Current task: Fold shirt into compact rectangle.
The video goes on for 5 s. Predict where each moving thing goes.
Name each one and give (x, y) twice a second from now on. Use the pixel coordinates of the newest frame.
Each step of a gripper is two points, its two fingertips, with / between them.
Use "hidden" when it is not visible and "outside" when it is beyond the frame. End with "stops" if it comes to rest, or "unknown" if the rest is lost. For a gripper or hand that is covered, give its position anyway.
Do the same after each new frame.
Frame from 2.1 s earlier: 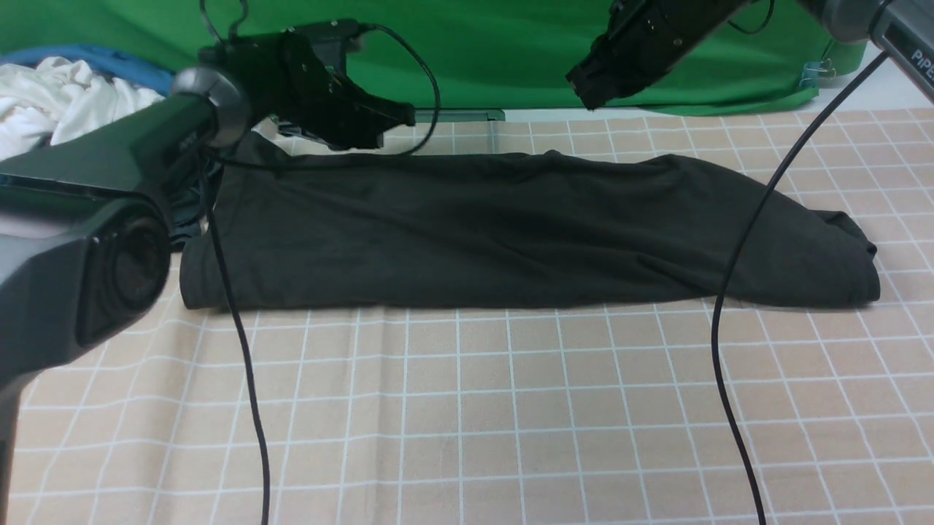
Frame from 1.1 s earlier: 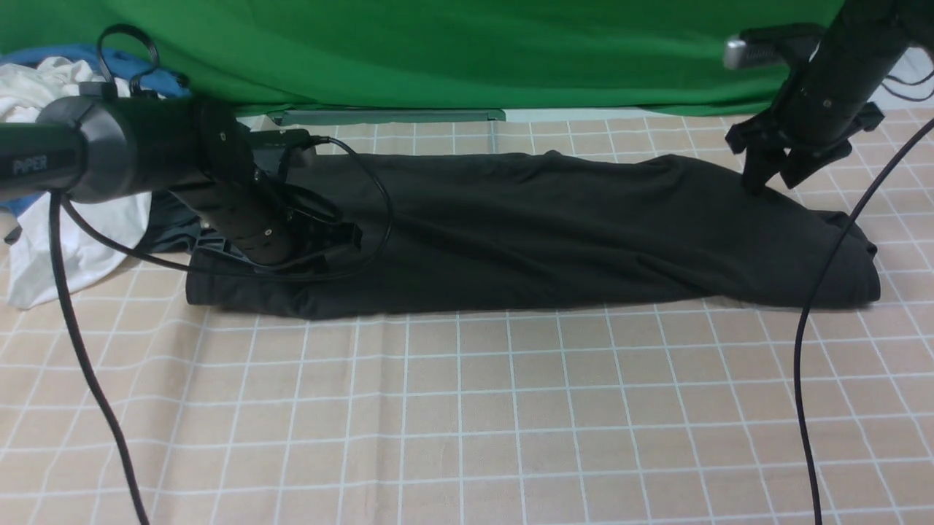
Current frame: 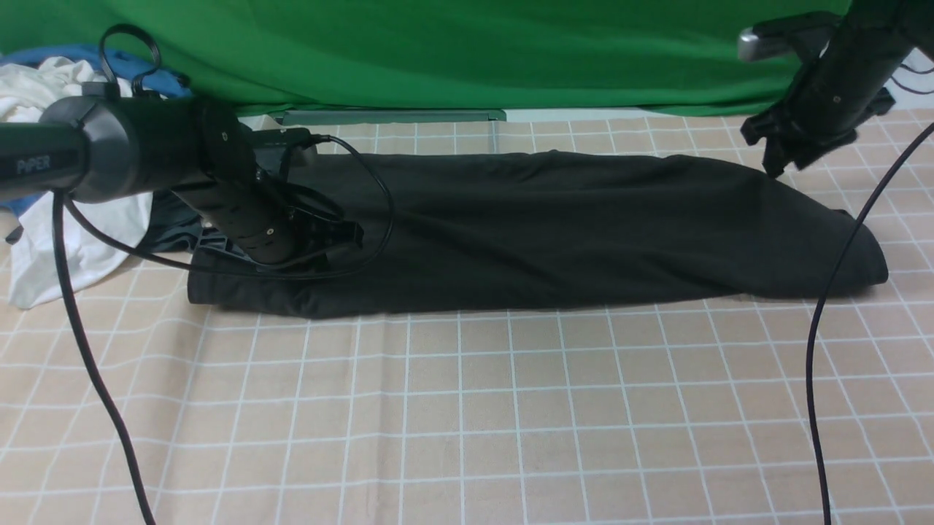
dark gray shirt: (522, 232) (522, 232) (522, 232) (522, 232) (525, 231) (527, 231) (525, 232) (524, 232) (573, 224) (561, 220) (498, 222)
robot's left gripper: (320, 278)/(322, 278) (320, 279)/(322, 279) (321, 279)/(322, 279) (321, 280)/(323, 280) (321, 280)/(323, 280) (322, 280)/(324, 280) (315, 233)/(317, 233) (259, 179)/(261, 179) (229, 154)/(232, 154) (227, 155)/(230, 155) (236, 157)/(238, 156)
robot's right gripper: (771, 168)/(797, 162) (835, 222)/(888, 225) (838, 233)/(841, 233) (819, 236)/(868, 237) (847, 227)/(853, 227) (867, 201)/(884, 199) (847, 176)/(914, 178) (814, 229)/(866, 233) (906, 184)/(920, 183) (803, 76)/(815, 78) (495, 88)/(507, 90)

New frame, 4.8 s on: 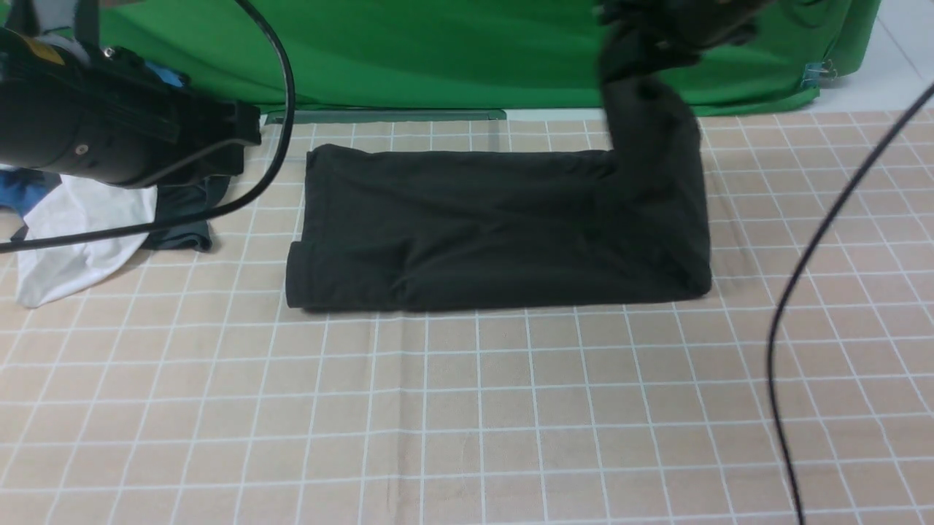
dark gray shirt: (515, 222) (473, 223) (461, 226) (461, 227) (461, 227) (454, 230) (450, 232) (450, 232) (450, 232) (450, 234) (448, 241)
robot's left gripper: (230, 157)/(233, 157) (237, 157)/(239, 157) (237, 159)/(239, 158) (257, 179)/(259, 178) (358, 200)/(359, 199) (334, 281)/(336, 281) (270, 245)/(272, 245) (261, 258)/(314, 255) (290, 298)/(346, 288) (320, 287)/(331, 285) (318, 288)/(328, 287)
robot's right gripper: (609, 71)/(621, 72) (399, 122)/(411, 124) (329, 158)/(356, 165) (481, 90)/(498, 89) (646, 102)/(649, 102) (651, 142)/(654, 141) (654, 142)/(660, 141) (650, 144)/(669, 140) (640, 154)/(673, 146) (585, 248)/(630, 238) (587, 272)/(597, 269)

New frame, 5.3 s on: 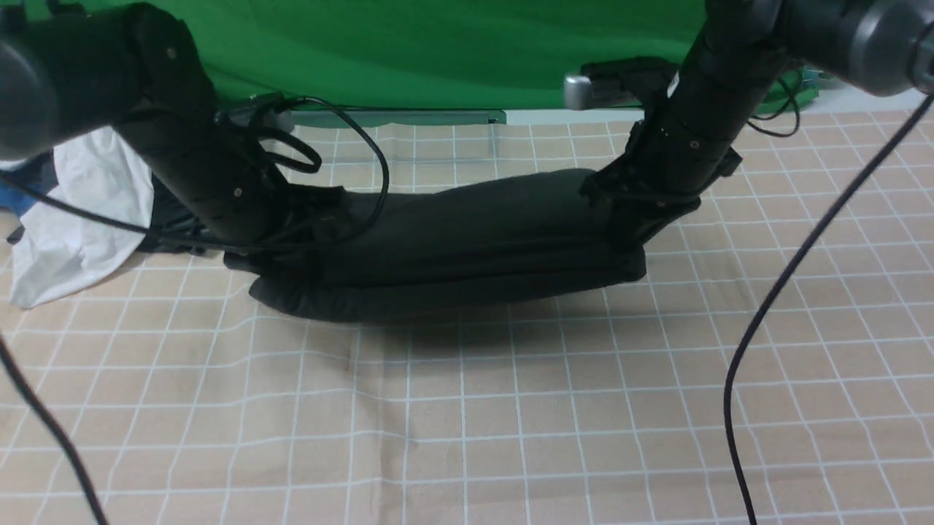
dark gray shirt: (445, 251) (441, 298) (437, 344) (435, 363) stops
robot's left gripper: (299, 277)/(311, 275) (278, 409)/(291, 407) (237, 392)/(293, 386) (164, 215)/(166, 214) (54, 298)/(57, 298) (38, 286)/(41, 286) (19, 288)/(23, 288) (12, 423)/(15, 423) stops
robot's right gripper: (619, 243)/(630, 240) (637, 422)/(657, 413) (727, 349)/(734, 344) outside outside outside outside outside outside outside outside

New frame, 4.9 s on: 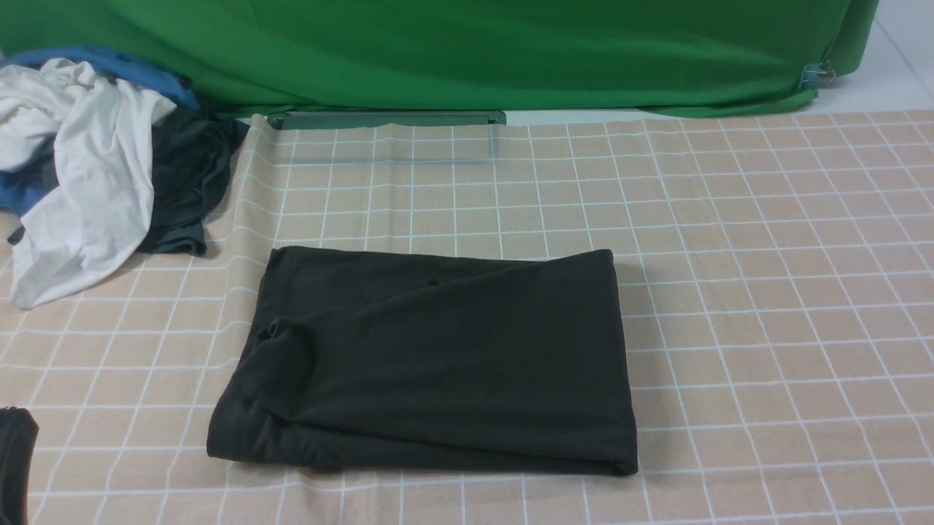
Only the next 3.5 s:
robot's left gripper: (12, 424)/(15, 424) (11, 424)/(15, 424) (12, 424)/(15, 424) (11, 424)/(15, 424) (21, 435)/(24, 435) (28, 445)/(32, 445) stops

